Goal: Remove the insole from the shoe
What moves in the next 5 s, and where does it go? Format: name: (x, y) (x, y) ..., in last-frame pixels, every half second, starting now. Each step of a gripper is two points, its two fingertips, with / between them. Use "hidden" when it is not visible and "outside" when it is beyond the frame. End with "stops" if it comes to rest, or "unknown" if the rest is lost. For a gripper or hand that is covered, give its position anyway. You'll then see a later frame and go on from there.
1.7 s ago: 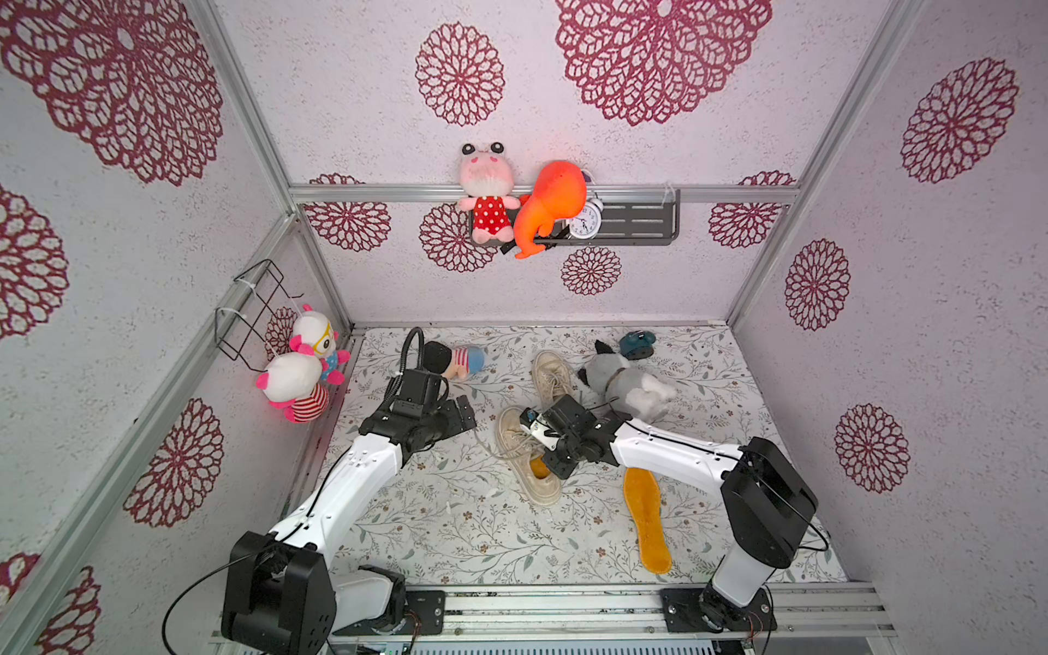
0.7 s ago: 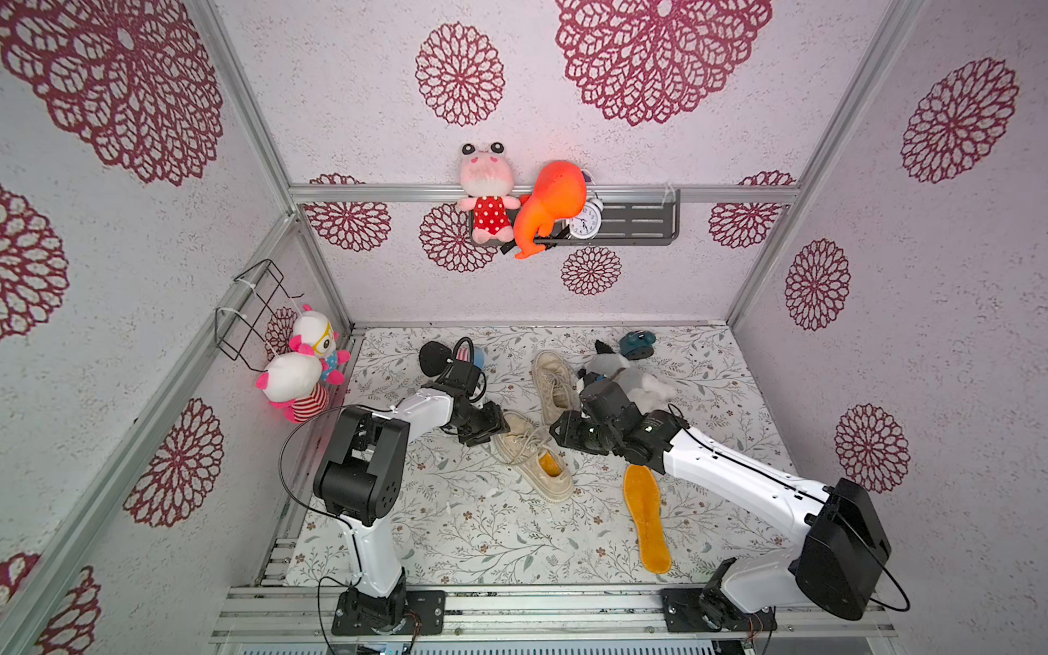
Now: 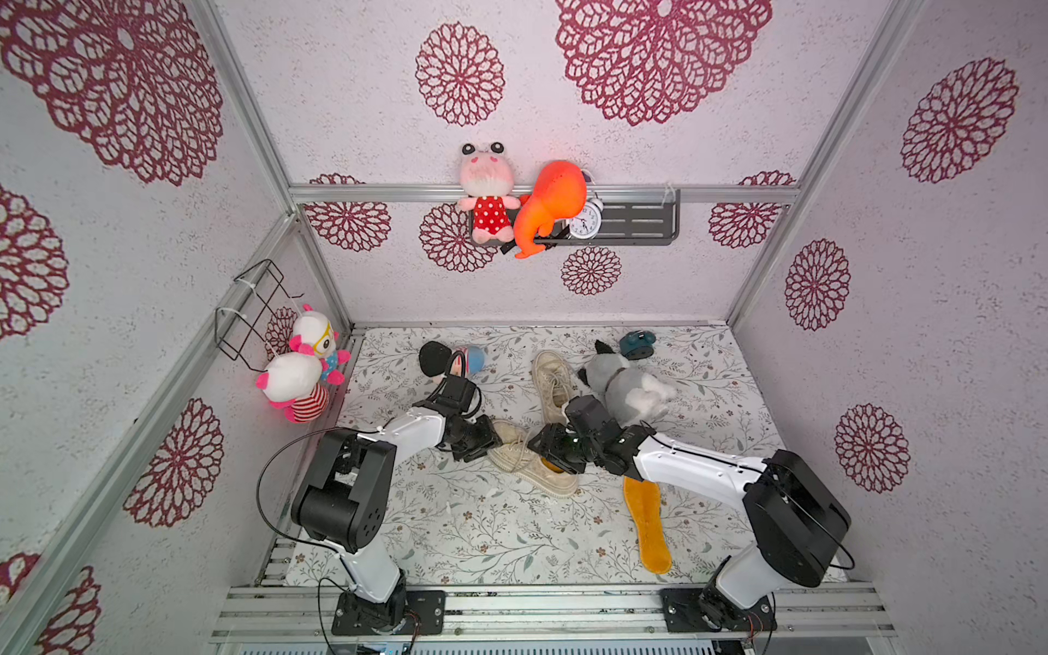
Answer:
robot's right gripper: (529, 445)/(546, 456) (514, 430)/(528, 443) (510, 426)/(520, 439) (511, 427)/(527, 435) (511, 432)/(529, 432) (515, 430)/(532, 430) (514, 430)/(532, 433) (504, 416)/(521, 420) (499, 385)/(515, 390) (509, 380)/(530, 384) (512, 393)/(533, 400)

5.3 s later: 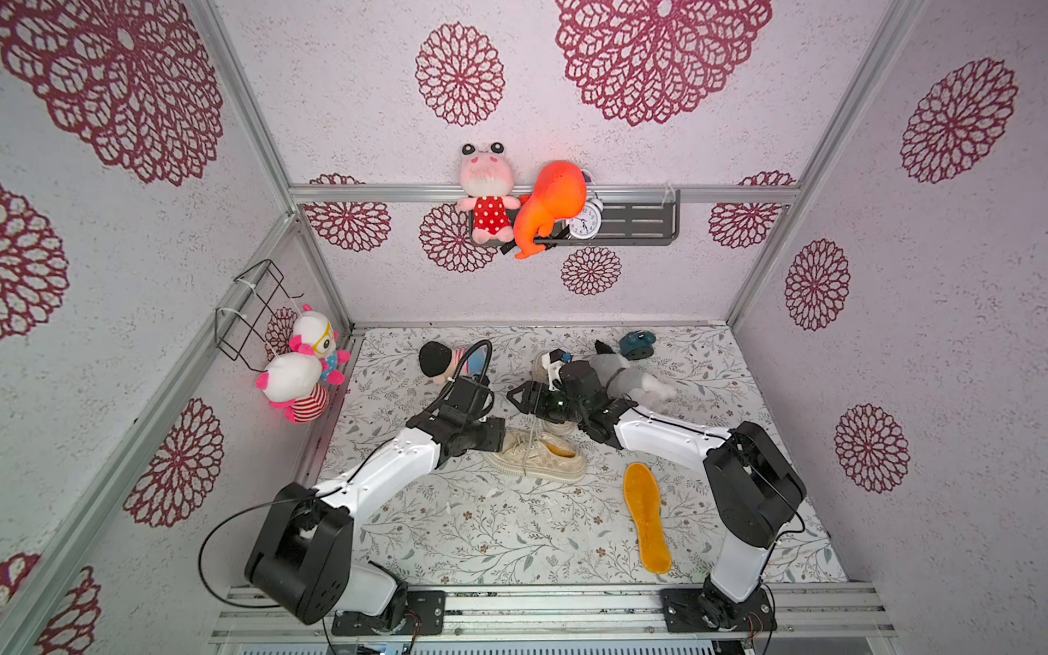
robot's left gripper: (479, 431)/(505, 434) (517, 423)/(529, 424) (531, 421)/(538, 422) (537, 420)/(538, 420) (527, 430)/(528, 431) (512, 449)/(512, 449) (468, 437)/(493, 432) (460, 447)/(482, 435) (470, 457)/(490, 446) stops
robot's right gripper: (508, 394)/(527, 401) (509, 395)/(527, 402) (509, 396)/(527, 403) (510, 393)/(528, 401) (510, 380)/(531, 390) (509, 370)/(531, 378) (546, 421)/(551, 418) (555, 460)/(556, 459) (543, 471)/(559, 455) (542, 471)/(551, 462) (539, 465)/(543, 462)

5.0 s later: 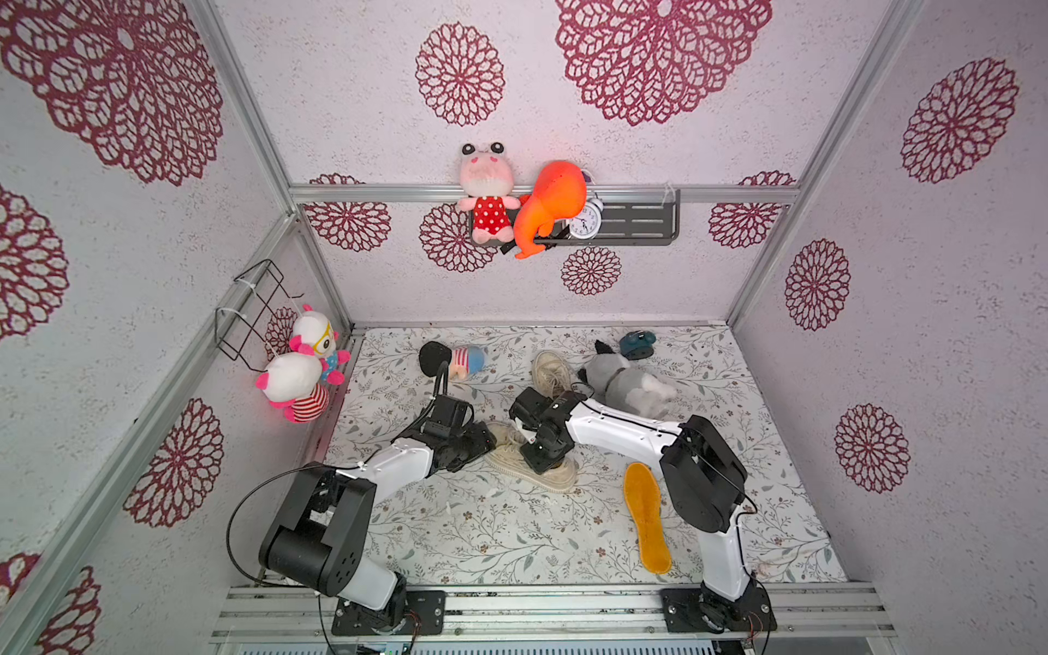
beige sneaker: (530, 457) (519, 445) (507, 434) (502, 430) (501, 431) (502, 421) (504, 409) (510, 417) (516, 409) (520, 397) (522, 393)
orange insole: hidden hidden (506, 431) (504, 431) hidden hidden (509, 418) (514, 432) (533, 444) (585, 482) (606, 514)
robot's left gripper: (472, 454)/(495, 440) (474, 446)/(492, 432) (460, 435)/(484, 421) (476, 472)/(514, 478) (488, 454)/(526, 466) (493, 451)/(525, 459) (492, 447)/(520, 452) (493, 458)/(519, 463) (498, 445)/(522, 447) (512, 426)/(535, 428) (503, 424)/(538, 428)
robot's right gripper: (537, 464)/(541, 462) (526, 453)/(530, 451) (515, 435)/(519, 435) (500, 429)/(503, 430) (499, 431)/(503, 433) (501, 426)/(505, 428) (510, 419)/(514, 420) (516, 443)/(520, 444) (516, 452)/(521, 452) (606, 511)/(611, 511) (610, 528)/(615, 528)

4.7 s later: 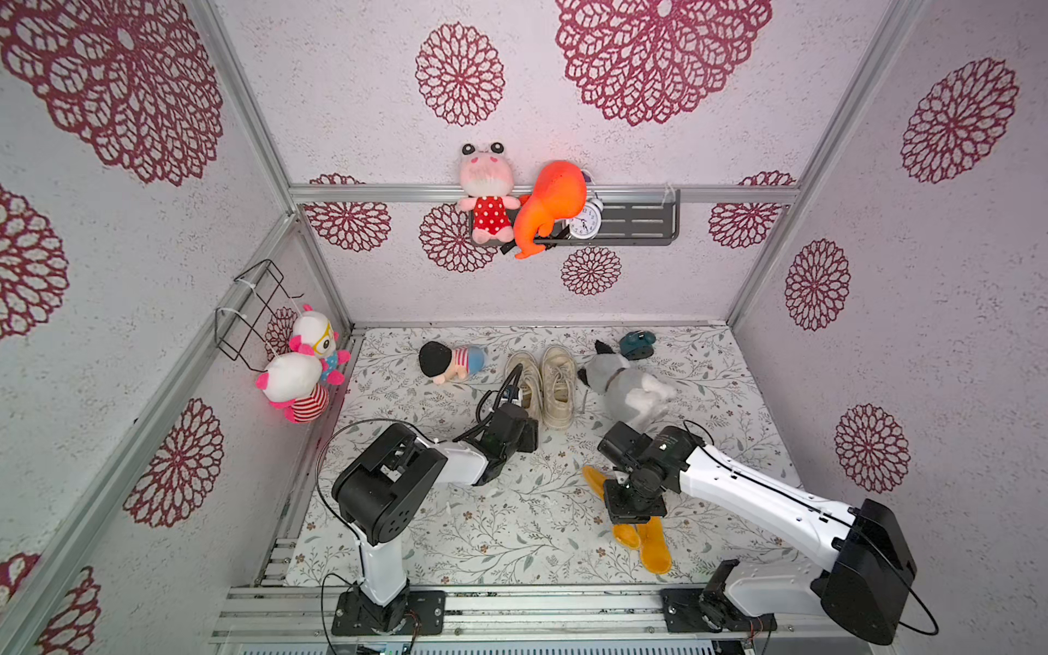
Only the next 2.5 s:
orange insole: (611, 506) (603, 519) (603, 519) (607, 523) stops
robot's left gripper: (513, 422)/(537, 424) (493, 419)/(531, 423) (470, 408)/(510, 403) (467, 406)/(506, 398) (438, 409)/(477, 395) (355, 427)/(395, 404)
robot's right gripper: (614, 522)/(619, 522) (599, 535)/(619, 535) (592, 507)/(618, 506) (604, 511)/(612, 511) (602, 492)/(626, 495) (683, 444)/(715, 452)

